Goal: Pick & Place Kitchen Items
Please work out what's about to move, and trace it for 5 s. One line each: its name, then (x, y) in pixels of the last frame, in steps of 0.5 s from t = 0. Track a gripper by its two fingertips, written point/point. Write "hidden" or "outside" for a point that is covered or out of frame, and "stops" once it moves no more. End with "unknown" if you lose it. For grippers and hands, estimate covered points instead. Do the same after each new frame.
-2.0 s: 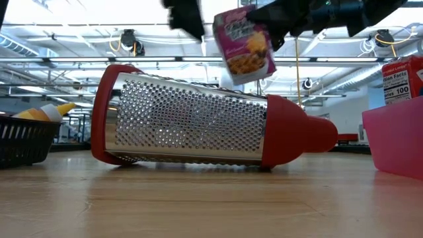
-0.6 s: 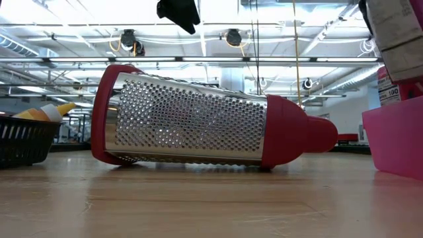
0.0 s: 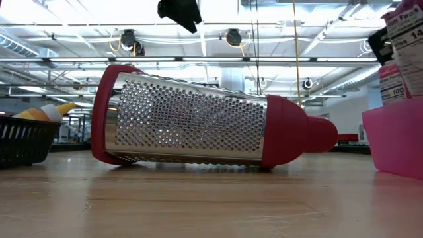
robot's left gripper: (196, 32)/(200, 23) (197, 31)/(201, 22) (197, 31)/(201, 22) (197, 31)/(201, 22) (198, 31)/(202, 22) (183, 55)/(191, 52) (175, 93)/(183, 93) (168, 107)/(175, 109) (166, 109)/(174, 110) (168, 116)/(176, 117) (173, 112)/(175, 112)
robot's right gripper: outside outside/(414, 23) outside/(414, 19) outside/(399, 31) outside/(384, 28) outside outside/(325, 18) outside/(325, 18) outside/(325, 18) outside/(325, 18) (338, 6)/(321, 24)

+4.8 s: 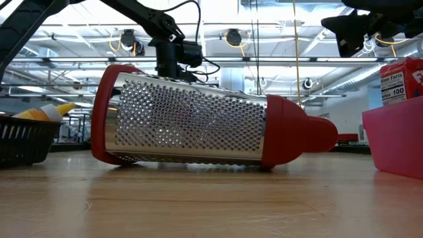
blue Frosted Flakes packet: hidden hidden (227, 56) (239, 50) (253, 43) (273, 31) (293, 20) hidden hidden hidden hidden
robot's left gripper: (170, 116)/(174, 116) (181, 95)/(181, 95) (223, 35)/(224, 33) (233, 18)/(233, 15) (236, 31)/(236, 29) (223, 38)/(224, 37) (203, 34)/(203, 31) (199, 36)/(201, 31) stops
robot's right gripper: (341, 1)/(323, 20) (320, 18)/(309, 34) (289, 27)/(283, 40) (262, 7)/(257, 21) (246, 21)/(244, 27) (247, 19)/(246, 20) outside outside outside outside outside

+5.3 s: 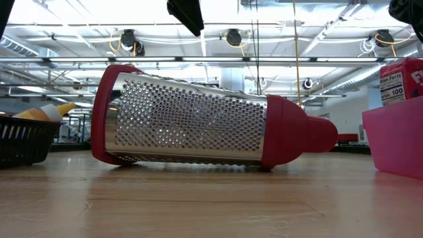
robot's left gripper: (199, 35)/(202, 30) (199, 35)/(202, 30) (200, 46)/(206, 44) (203, 101)/(211, 100) (205, 127)/(214, 127) (203, 139)/(211, 140) (201, 147)/(208, 148) (200, 146)/(200, 146) (206, 138)/(207, 138) (203, 138)/(211, 137) (200, 145)/(216, 142)

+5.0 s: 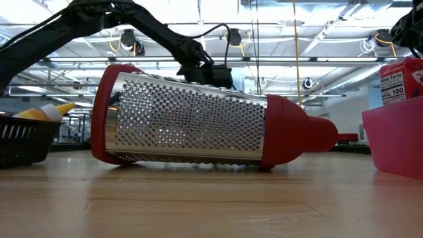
robot's left gripper: (200, 145)/(216, 142) (198, 146)/(213, 145) (199, 145)/(212, 146) (203, 146)/(215, 146) (204, 147)/(211, 147) (206, 148)/(216, 146) (207, 145)/(219, 143) (218, 128)/(220, 130) (203, 141)/(202, 144) (209, 144)/(206, 147) (208, 149)/(207, 151)

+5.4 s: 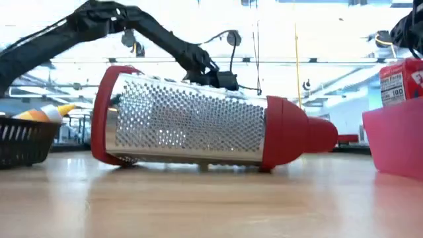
small brown cork: hidden hidden hidden (64, 61) (14, 77) hidden hidden hidden hidden hidden hidden
robot's left gripper: (206, 148)/(206, 149) (196, 109)/(196, 109) (155, 76)/(155, 75) (70, 62)/(68, 60) outside outside outside (84, 86)/(87, 89) (106, 48)/(108, 43) (111, 67)/(107, 57) (120, 64)/(118, 54)
robot's right gripper: outside outside outside outside outside outside outside outside (374, 4)/(366, 16) (363, 4)/(358, 12) (349, 22)/(346, 25)

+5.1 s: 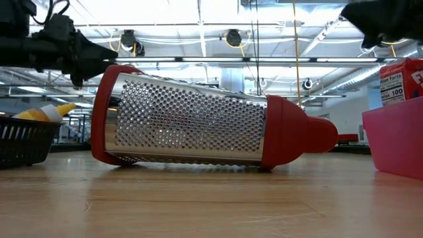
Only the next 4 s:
robot's left gripper: (121, 65)/(120, 55) (119, 83)/(121, 73) stops
robot's right gripper: (346, 22)/(343, 25) (324, 63)/(323, 64) (326, 84)/(325, 85) stops

